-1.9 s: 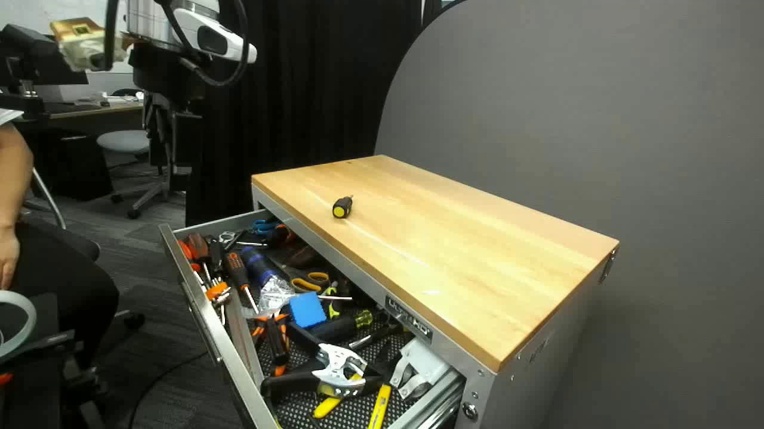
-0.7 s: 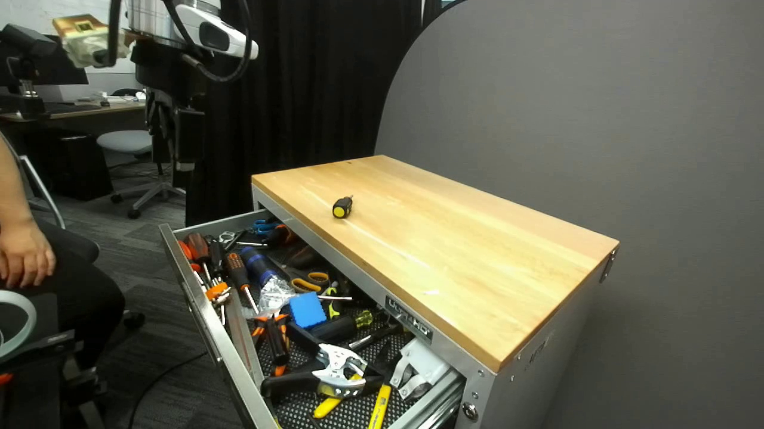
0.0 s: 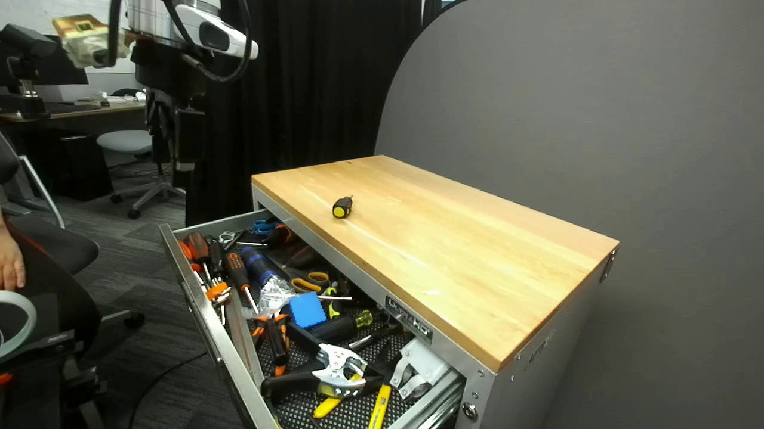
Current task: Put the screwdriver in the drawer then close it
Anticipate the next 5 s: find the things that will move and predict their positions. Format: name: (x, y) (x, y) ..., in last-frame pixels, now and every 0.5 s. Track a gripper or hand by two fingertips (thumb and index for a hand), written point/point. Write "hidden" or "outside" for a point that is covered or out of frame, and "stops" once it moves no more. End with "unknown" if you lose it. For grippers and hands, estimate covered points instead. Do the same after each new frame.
human hand: (21, 284)/(10, 290) (30, 286)/(16, 293) outside (105, 228)/(123, 234) outside outside outside outside outside outside outside
gripper: (183, 186)/(163, 164) (183, 186)/(163, 164) (183, 186)/(163, 164) (183, 186)/(163, 164) (183, 186)/(163, 164) (183, 186)/(163, 164) (183, 186)/(163, 164) (183, 187)/(163, 165) (251, 177)/(228, 161) (326, 173)/(297, 162) (320, 201)/(294, 190)

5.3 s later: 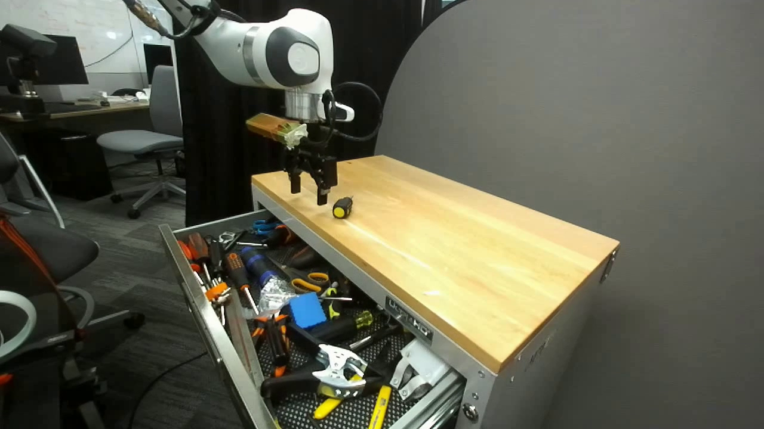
black and yellow screwdriver: (343, 206) (343, 206) (342, 206) (340, 205) (333, 205) (316, 218) (255, 234) (253, 280) (252, 290) stops
gripper: (323, 204)/(298, 194) (350, 194)/(325, 188) (361, 194)/(337, 190) (354, 204)/(340, 200) (348, 207)/(341, 205) (337, 219)/(329, 217) (276, 239)/(270, 236) (256, 247)/(246, 238) (217, 264)/(209, 246) (168, 311)/(172, 287) (158, 322)/(161, 312)

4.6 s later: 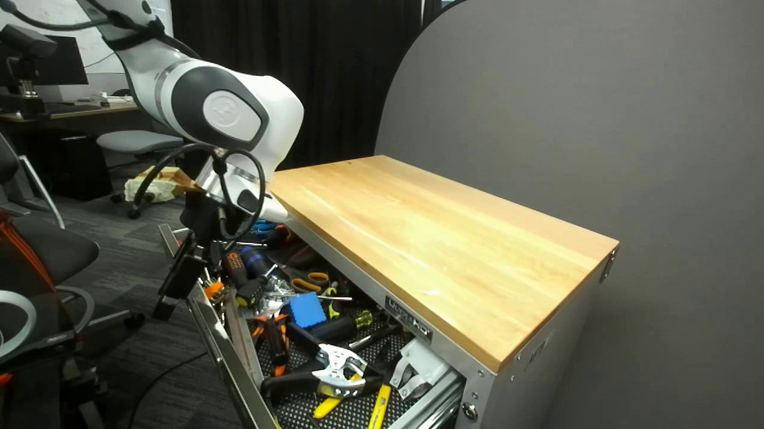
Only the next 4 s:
black and yellow screwdriver: (252, 291) (252, 290) (261, 285) (288, 275) hidden hidden hidden hidden hidden
metal tool drawer: (306, 322) (306, 321) (316, 316) (343, 306) (369, 295) (386, 288) (395, 284) stops
gripper: (162, 317)/(167, 295) (164, 320)/(166, 314) (193, 311)/(194, 309) (232, 292)/(232, 291) (266, 272)/(266, 271) (289, 262)/(289, 261) (289, 249)/(289, 248) (263, 240)/(261, 235) (219, 199)/(207, 188)

